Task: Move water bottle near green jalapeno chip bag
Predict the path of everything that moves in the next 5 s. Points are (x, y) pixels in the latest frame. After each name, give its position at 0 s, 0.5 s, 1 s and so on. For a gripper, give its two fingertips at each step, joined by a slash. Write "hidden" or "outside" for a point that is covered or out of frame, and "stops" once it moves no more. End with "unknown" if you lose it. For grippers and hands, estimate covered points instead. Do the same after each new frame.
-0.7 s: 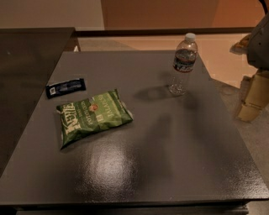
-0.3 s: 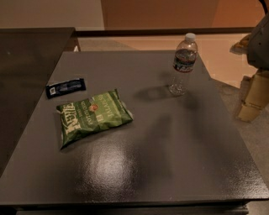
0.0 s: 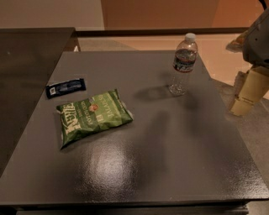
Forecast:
clear plastic water bottle: (183, 66) (183, 66) (183, 66) (183, 66) (183, 66) (182, 66) (181, 67) (178, 66) (170, 63) (155, 62) (145, 69)
robot gripper: (229, 115)/(227, 48) (203, 100)/(212, 39) (190, 86)/(203, 41) (184, 77)/(195, 46) (180, 73)/(188, 46) (178, 70)/(184, 49) (176, 66)/(181, 52) (173, 62)/(176, 52) (166, 58)/(170, 47) (150, 57)/(154, 46) (141, 64)/(144, 53)

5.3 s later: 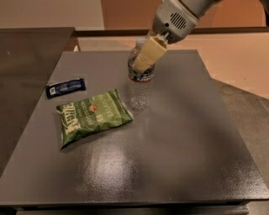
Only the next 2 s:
clear plastic water bottle: (140, 75) (136, 80) (133, 84) (133, 85) (133, 87)
robot gripper: (136, 69)/(139, 58) (131, 75)/(134, 64) (128, 79)/(132, 67) (127, 83)/(131, 66) (127, 89)/(132, 60)

